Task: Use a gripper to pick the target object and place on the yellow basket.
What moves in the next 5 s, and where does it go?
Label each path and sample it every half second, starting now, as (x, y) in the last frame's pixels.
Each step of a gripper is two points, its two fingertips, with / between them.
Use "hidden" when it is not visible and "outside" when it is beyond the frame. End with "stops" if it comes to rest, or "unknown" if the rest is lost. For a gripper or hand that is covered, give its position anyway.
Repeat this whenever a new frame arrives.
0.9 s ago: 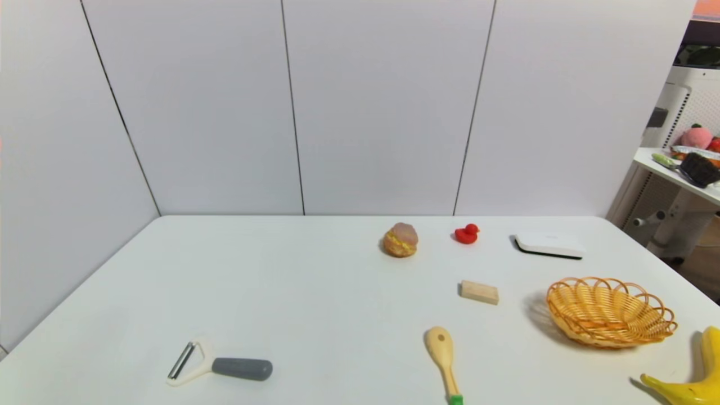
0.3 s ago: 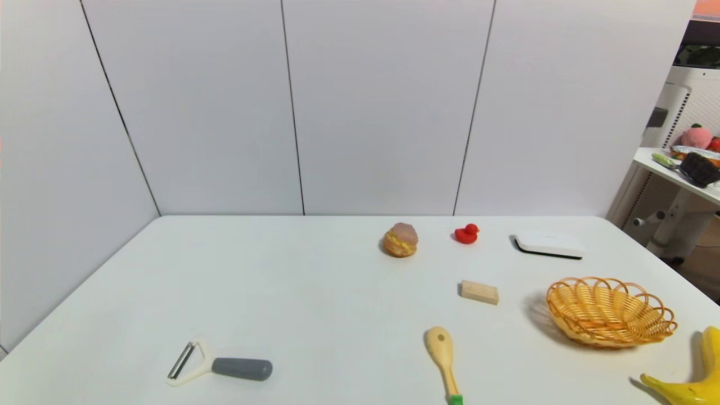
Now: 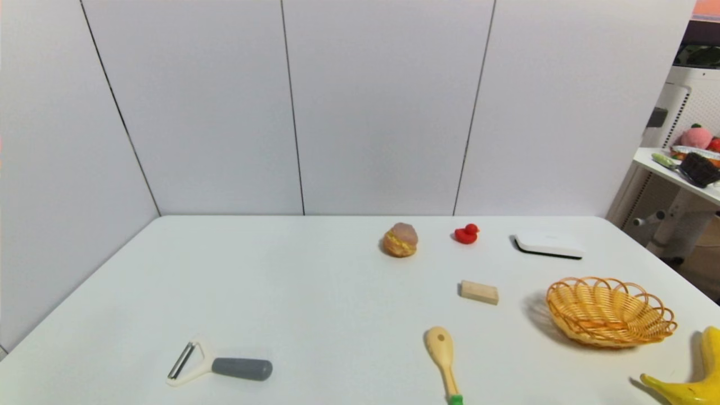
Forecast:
toy bread sandwich: (401, 240) (401, 240) (401, 240) (401, 240) (401, 240) (401, 240) (426, 236) (486, 228) (540, 233) (584, 259) (605, 275)
black robot gripper: outside (542, 196)/(576, 155) (439, 202)/(456, 188) (398, 227)/(412, 217) (390, 242)/(406, 228) (393, 244)/(404, 231) (420, 240)/(428, 229) (479, 231)/(489, 220) (531, 236)/(542, 225) (574, 261)/(582, 249) (595, 275)/(602, 263)

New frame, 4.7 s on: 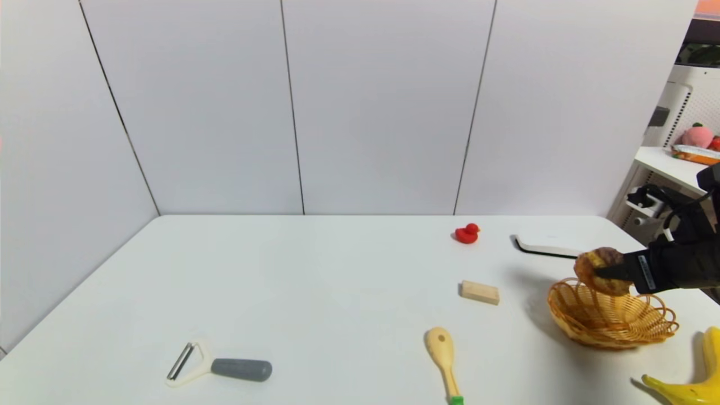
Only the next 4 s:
toy bread sandwich: (604, 271) (606, 278) (608, 286) (610, 301) (608, 334) stops
yellow wicker basket: (611, 313) (614, 320) (618, 327) stops
black robot gripper: (594, 272)/(601, 260) (596, 278)/(604, 266) (599, 283)/(606, 272) (604, 288)/(620, 275) (626, 290)/(677, 273) (660, 297)/(719, 281) outside outside outside

